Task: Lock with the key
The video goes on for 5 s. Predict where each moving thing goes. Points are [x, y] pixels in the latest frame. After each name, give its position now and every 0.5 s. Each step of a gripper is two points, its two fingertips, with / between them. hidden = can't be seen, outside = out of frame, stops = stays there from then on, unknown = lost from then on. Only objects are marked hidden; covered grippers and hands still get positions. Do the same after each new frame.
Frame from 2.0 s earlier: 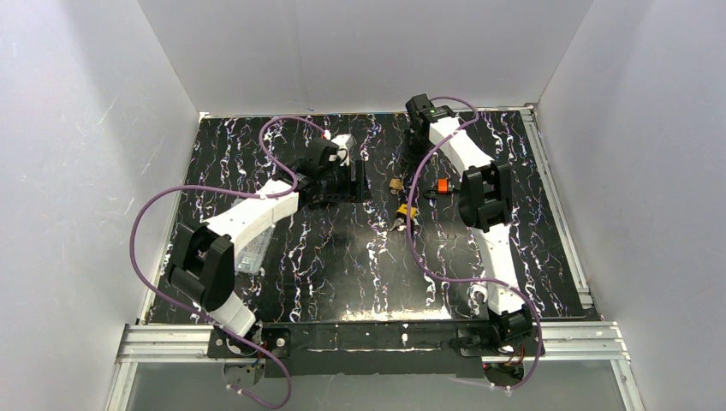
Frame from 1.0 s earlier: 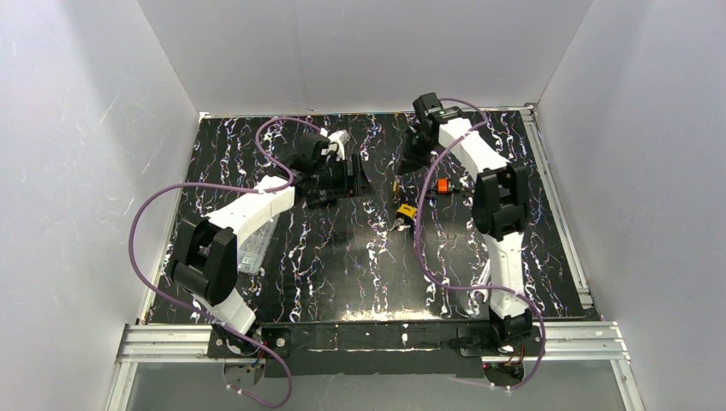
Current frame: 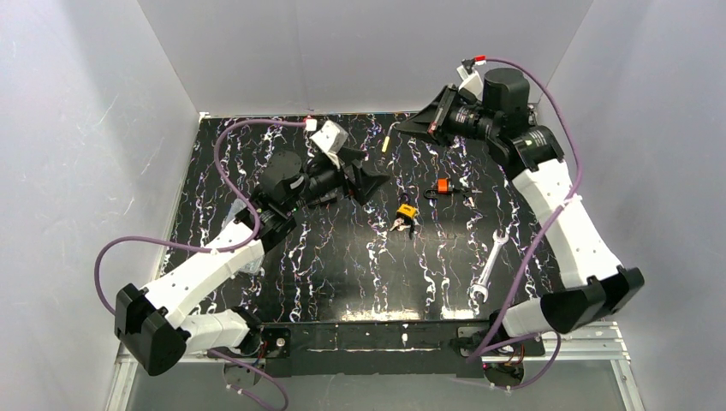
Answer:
brass padlock: [387, 140] [379, 138] [378, 136] [377, 136] [377, 136] [374, 138] [374, 135] [374, 148] [374, 178] [373, 187] [373, 187]
left gripper: [389, 177]/[368, 153] [393, 170]/[370, 145] [387, 160]/[367, 137] [385, 155]/[367, 137] [383, 151]/[368, 137] [381, 148]/[370, 136] [379, 144]/[368, 135] [375, 157]/[368, 149] [370, 185]/[368, 178] [370, 193]/[368, 187] [370, 194]/[368, 187]
right gripper: [392, 125]/[395, 129] [387, 124]/[389, 129] [388, 123]/[390, 127] [387, 123]/[389, 128] [386, 124]/[388, 128] [383, 125]/[386, 129] [385, 124]/[387, 129] [390, 140]/[392, 145] [397, 170]/[398, 175] [392, 179]/[393, 184] [389, 179]/[391, 185]

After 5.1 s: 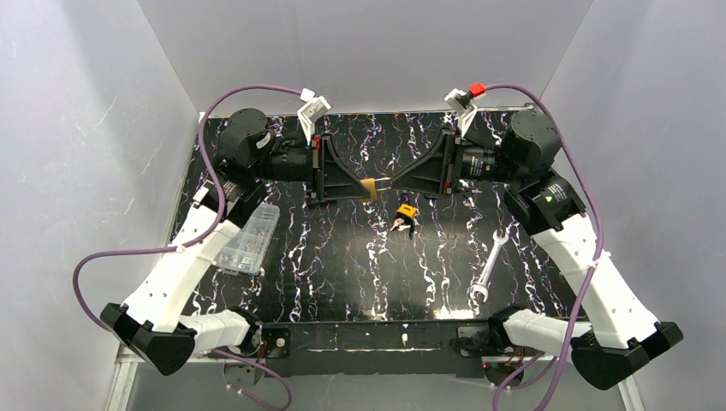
brass padlock: [373, 187] [375, 187] [375, 187] [375, 185] [374, 182] [375, 180] [376, 176] stops
left gripper: [370, 194]/[368, 187] [372, 193]/[370, 186] [372, 193]/[370, 186] [372, 191]/[369, 184] [371, 188]/[369, 182] [372, 185]/[369, 180] [374, 181]/[371, 175] stops

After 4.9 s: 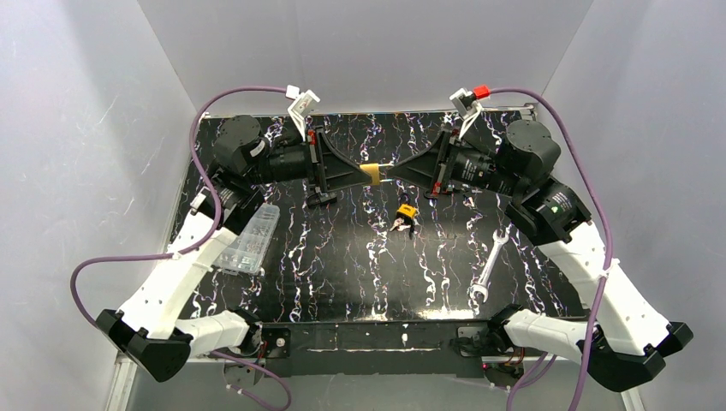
brass padlock: [375, 174] [379, 168] [381, 163] [383, 161] [385, 166] [376, 179] [366, 188] [367, 177] [370, 173] [364, 184] [354, 196]
left gripper: [372, 179]/[370, 173] [377, 173]/[374, 166] [380, 169]/[377, 162] [383, 167]/[379, 160] [384, 173]/[381, 167] [375, 189]/[371, 181] [365, 199]/[361, 190] [366, 189]/[360, 180] [369, 185]/[364, 176] [365, 197]/[359, 188] [355, 209]/[350, 201]
right gripper: [386, 170]/[387, 175] [389, 163]/[390, 168] [390, 158]/[391, 163] [389, 155]/[391, 161] [391, 160]/[393, 166] [382, 173]/[385, 179] [373, 183]/[375, 188] [372, 171]/[374, 177] [374, 165]/[376, 171] [371, 174]/[373, 180] [361, 185]/[363, 191]

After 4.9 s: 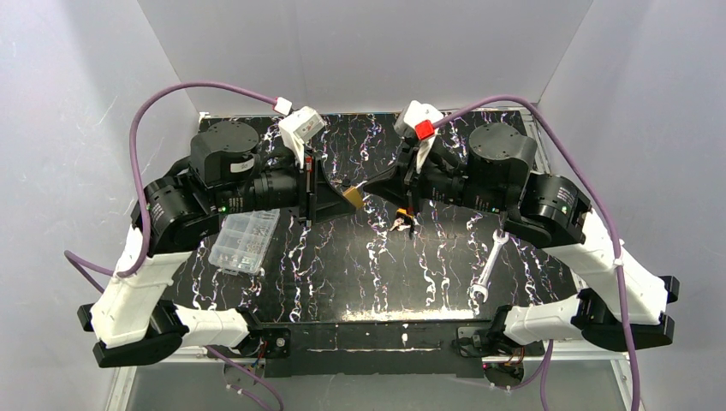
brass padlock: [355, 196] [349, 196] [348, 196] [352, 188] [361, 174] [372, 168] [369, 165] [373, 165] [380, 166] [377, 178] [376, 181]
left gripper: [356, 209]/[351, 201] [350, 209]/[345, 201] [349, 208]/[344, 200] [353, 200]/[347, 192] [362, 187]/[356, 179] [373, 179]/[367, 171] [383, 177]/[372, 168] [375, 179]/[366, 168] [363, 181]/[358, 170] [365, 188]/[360, 172] [365, 193]/[362, 177]
right gripper: [362, 185]/[364, 191] [356, 186]/[358, 192] [355, 185]/[357, 191] [357, 179]/[359, 185] [366, 167]/[369, 173] [377, 161]/[380, 167] [371, 159]/[373, 165] [378, 160]/[380, 166] [389, 161]/[392, 167] [387, 172]/[389, 178] [387, 176]/[389, 181]

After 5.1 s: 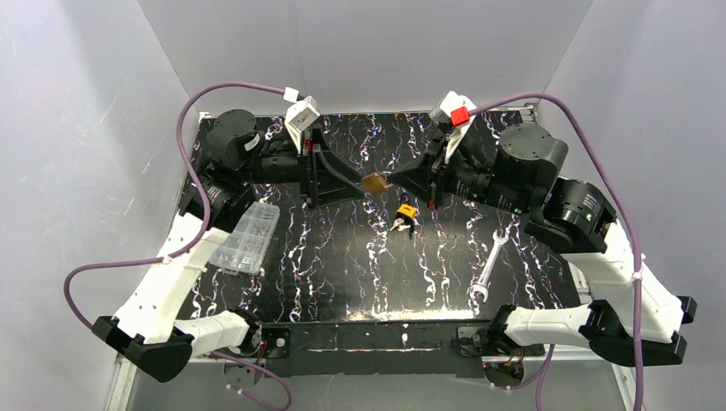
brass padlock: [375, 182] [377, 182] [376, 181] [376, 181] [376, 183] [373, 187] [371, 191] [363, 204] [341, 236] [332, 243] [331, 246]
left gripper: [365, 194]/[362, 178] [366, 197]/[363, 183] [367, 195]/[364, 184] [367, 195]/[364, 186] [362, 199]/[360, 190] [353, 206]/[351, 198] [344, 214]/[342, 206] [335, 227]/[333, 219] [327, 251]/[323, 245] [326, 253]/[323, 247] [326, 237]/[322, 222]
right gripper: [387, 176]/[389, 182] [388, 176]/[390, 182] [387, 175]/[389, 180] [387, 174]/[389, 179] [385, 175]/[387, 181] [381, 179]/[384, 183] [376, 183]/[380, 186] [366, 195]/[370, 197] [343, 225]/[348, 227] [338, 232]/[344, 234] [334, 235]/[346, 238]

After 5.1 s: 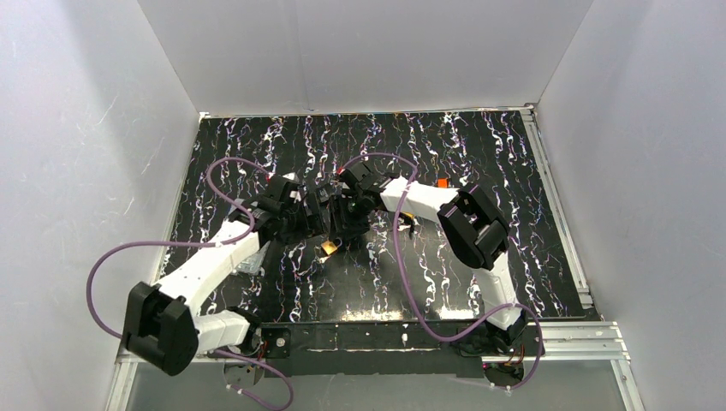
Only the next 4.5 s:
yellow padlock with keys: [406, 215] [406, 215] [406, 215] [406, 215] [406, 215] [407, 220] [398, 223] [395, 224] stops
left gripper: [326, 233]/[322, 216] [326, 227]/[321, 210] [340, 219]/[334, 203] [351, 218]/[344, 202] [353, 228]/[346, 213] [356, 220]/[350, 209] [367, 220]/[362, 211] [370, 219]/[366, 211] [373, 217]/[369, 210] [375, 216]/[372, 210]
right gripper: [332, 235]/[346, 238] [353, 217]/[367, 221] [392, 203]/[406, 210] [398, 207]/[414, 216] [393, 206]/[413, 218] [399, 220]/[414, 226] [386, 220]/[396, 227] [384, 219]/[393, 228] stops

